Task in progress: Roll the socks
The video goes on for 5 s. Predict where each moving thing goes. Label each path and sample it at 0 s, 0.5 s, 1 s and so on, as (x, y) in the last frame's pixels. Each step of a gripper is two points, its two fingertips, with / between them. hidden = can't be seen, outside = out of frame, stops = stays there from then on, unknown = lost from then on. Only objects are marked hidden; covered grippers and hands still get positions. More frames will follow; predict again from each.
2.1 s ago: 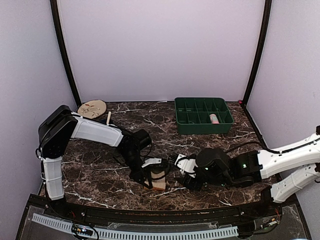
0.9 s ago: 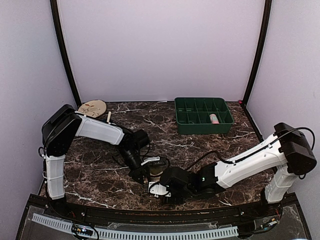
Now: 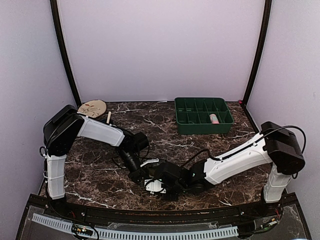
striped tan and olive socks: (153, 175) (151, 176) (150, 176) (148, 177) (146, 177) (146, 177) (147, 177) (148, 179) (148, 179) (150, 179) (151, 179)
left gripper: (147, 185)/(151, 183) (146, 186)/(150, 184) (141, 187)/(145, 183) (135, 178)/(140, 175) (130, 169)/(134, 167) (131, 175)/(135, 171) (139, 185)/(143, 179) (142, 190)/(145, 183) (143, 189)/(146, 182) stops

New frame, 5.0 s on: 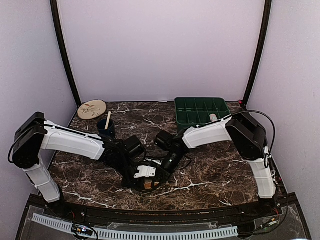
striped tan and olive socks: (151, 179) (152, 179) (153, 179) (155, 180) (157, 179) (156, 179) (153, 182) (150, 185) (147, 187) stops
left gripper: (145, 190)/(147, 184) (146, 190)/(149, 185) (147, 190)/(149, 185) (148, 189)/(151, 186) (151, 189)/(154, 187) (151, 190)/(154, 188) (149, 193)/(152, 191) (148, 196)/(151, 193) (147, 197)/(150, 195) (146, 197)/(150, 195) (144, 195)/(147, 193)
right gripper: (153, 187)/(158, 185) (157, 185)/(161, 184) (164, 178)/(168, 178) (170, 171)/(173, 173) (173, 169)/(176, 172) (172, 176)/(175, 179) (166, 185)/(169, 187) (158, 189)/(161, 192) (153, 192)/(156, 195) stops

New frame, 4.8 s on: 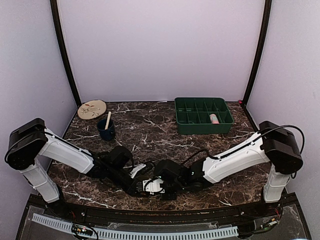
striped tan and olive socks: (146, 188) (145, 187) (145, 186) (145, 186) (144, 185) (147, 182) (150, 181) (153, 181) hidden hidden hidden
left gripper: (146, 197)/(149, 195) (139, 191)/(143, 187) (133, 182)/(137, 178) (130, 178)/(134, 174) (130, 183)/(135, 179) (136, 188)/(140, 183) (146, 191)/(150, 187) (153, 193)/(156, 187) (153, 189)/(156, 183) (152, 186)/(157, 181) (152, 186)/(156, 181)
right gripper: (150, 192)/(154, 195) (150, 190)/(154, 193) (150, 190)/(154, 192) (150, 191)/(155, 193) (151, 191)/(157, 192) (154, 188)/(160, 188) (158, 185)/(163, 185) (160, 183)/(165, 184) stops

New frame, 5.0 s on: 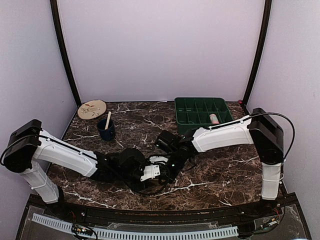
right gripper: (160, 183)/(165, 184) (160, 183)/(165, 183) (160, 182)/(165, 183) (160, 182)/(165, 182) (160, 182)/(165, 182) (162, 181)/(167, 182) (165, 180)/(169, 180) (170, 177)/(174, 179) (176, 176)/(179, 179) (178, 178)/(182, 180) (169, 186)/(172, 189)

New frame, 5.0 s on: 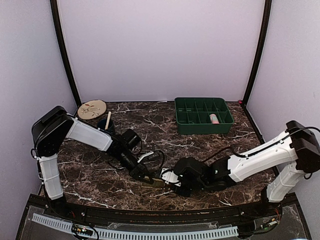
striped tan and olive socks: (154, 182) (151, 183) (149, 183) (148, 183) (148, 181) (153, 179) (159, 179) (157, 179) (161, 178) (163, 180) (166, 180)
left gripper: (150, 184)/(154, 181) (148, 184)/(152, 181) (147, 184)/(150, 181) (146, 184)/(150, 181) (145, 182)/(148, 179) (143, 174)/(147, 172) (143, 172)/(147, 169) (143, 181)/(147, 178) (151, 186)/(154, 181) (159, 190)/(162, 183) (163, 191)/(166, 183)
right gripper: (167, 187)/(170, 190) (159, 189)/(162, 191) (154, 190)/(158, 192) (152, 189)/(156, 191) (152, 185)/(156, 188) (156, 182)/(160, 185) (162, 183)/(167, 186) (163, 185)/(168, 187) (166, 184)/(171, 185) (167, 181)/(172, 181) (169, 178)/(173, 179)

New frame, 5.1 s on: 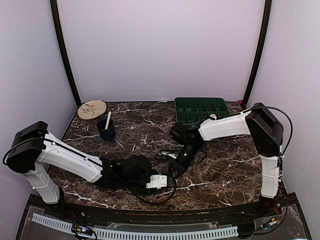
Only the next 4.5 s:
striped tan and olive socks: (167, 181) (167, 181) hidden hidden hidden hidden (175, 174) (175, 153) (176, 119) (180, 111)
left gripper: (165, 191)/(167, 183) (166, 191)/(169, 183) (168, 189)/(171, 181) (170, 186)/(173, 179) (171, 183)/(174, 177) (172, 181)/(175, 176) (173, 181)/(176, 176) (173, 158)/(176, 154) (174, 121)/(177, 116) (177, 113)/(180, 107)
right gripper: (169, 178)/(174, 179) (168, 176)/(172, 178) (167, 175)/(172, 177) (168, 174)/(173, 176) (172, 172)/(177, 174) (179, 165)/(184, 166) (184, 151)/(190, 152) (199, 129)/(206, 132) (219, 116)/(225, 117) (227, 113)/(232, 114)

